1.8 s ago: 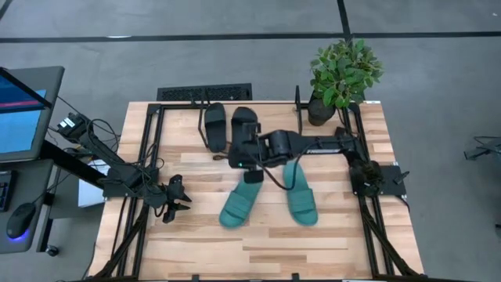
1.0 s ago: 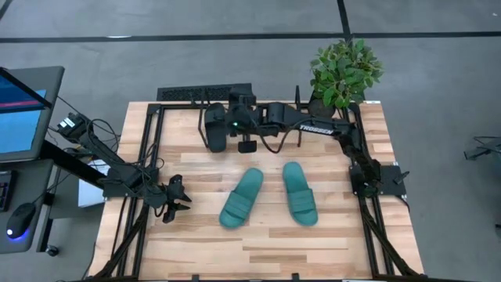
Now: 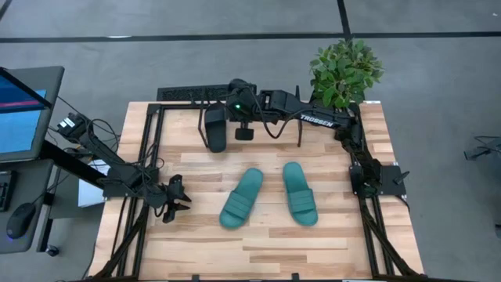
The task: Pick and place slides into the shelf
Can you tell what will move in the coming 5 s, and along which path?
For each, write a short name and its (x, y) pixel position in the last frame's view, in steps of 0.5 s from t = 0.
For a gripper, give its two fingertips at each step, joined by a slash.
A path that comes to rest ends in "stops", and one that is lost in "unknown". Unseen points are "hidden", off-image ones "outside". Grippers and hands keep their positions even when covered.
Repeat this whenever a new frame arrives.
black slide sandal: (238, 103) (237, 113) (237, 122) (237, 128) stops
robot's right gripper: (235, 111)/(235, 111) (234, 124)/(234, 124) (235, 136)/(235, 136) (233, 142)/(233, 142) (233, 145)/(233, 145) (234, 146)/(233, 143) (237, 145)/(236, 143) (237, 145)/(236, 143) (238, 140)/(238, 138) (244, 133)/(244, 133) (249, 125)/(249, 125)

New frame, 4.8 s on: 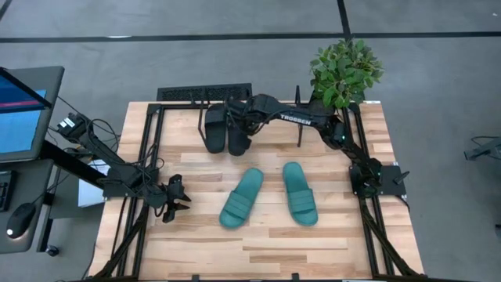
robot's right gripper: (246, 129)/(246, 129) (251, 121)/(251, 121) (252, 129)/(252, 129) (250, 128)/(250, 128) (250, 128)/(250, 128) (255, 129)/(255, 129) (249, 106)/(249, 106) (256, 122)/(256, 122) (267, 156)/(267, 156) (276, 173)/(276, 173) (256, 199)/(256, 199)

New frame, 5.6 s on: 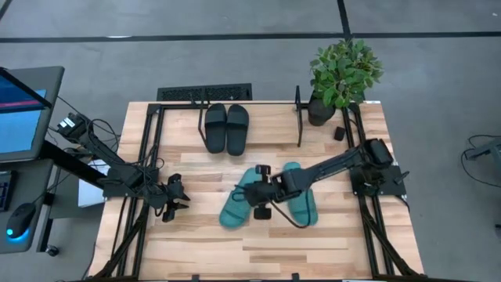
robot's right gripper: (251, 191)/(251, 191) (257, 193)/(257, 193) (255, 197)/(255, 197) (252, 197)/(252, 197) (257, 203)/(257, 203) (257, 205)/(257, 205) (254, 198)/(254, 198) (253, 215)/(253, 215) (256, 200)/(256, 200) (247, 218)/(247, 218) (254, 201)/(254, 201)

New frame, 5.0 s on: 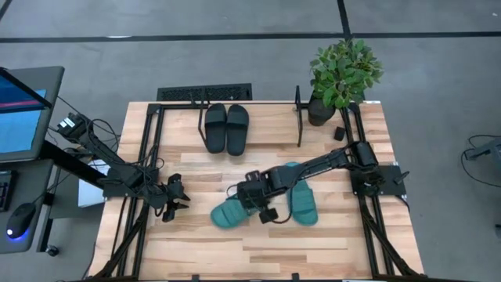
teal slide sandal: (240, 208) (237, 209) (234, 210) (228, 209) (223, 204) (223, 204) (224, 204) (226, 204) (227, 204) (228, 204) (232, 201)
robot's right gripper: (254, 201)/(254, 201) (257, 204)/(257, 204) (244, 218)/(244, 218) (226, 208)/(226, 208) (224, 193)/(224, 193) (249, 188)/(249, 188) (252, 204)/(252, 204) (247, 222)/(247, 222) (244, 217)/(244, 217) (253, 213)/(253, 213) (246, 233)/(246, 233)

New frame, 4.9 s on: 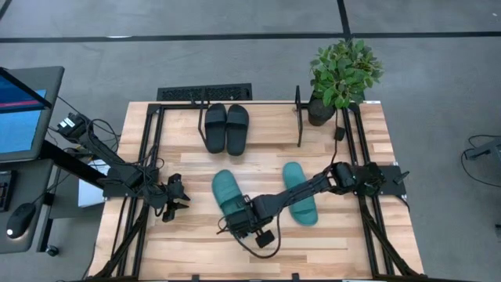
robot's right gripper: (251, 229)/(251, 229) (231, 235)/(231, 235) (214, 232)/(214, 232) (202, 221)/(202, 221) (199, 216)/(199, 216) (213, 206)/(213, 205) (227, 201)/(227, 201) (231, 207)/(232, 204) (230, 209)/(230, 198) (229, 218)/(228, 207) (235, 210)/(236, 201)

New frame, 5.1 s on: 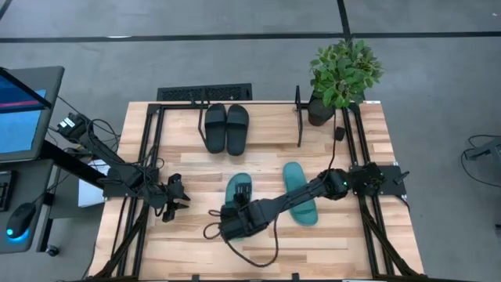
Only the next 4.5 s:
teal slide sandal: (238, 206) (238, 206) (238, 206) (238, 206) (238, 206) (238, 204) (246, 208) (253, 207) (252, 185) (254, 161)
robot's right gripper: (236, 206)/(236, 198) (236, 204)/(236, 195) (237, 204)/(237, 195) (238, 204)/(237, 195) (238, 202)/(237, 194) (238, 201)/(238, 193) (245, 197)/(245, 197) (255, 192)/(255, 192) (252, 169)/(252, 169) (254, 140)/(254, 140)

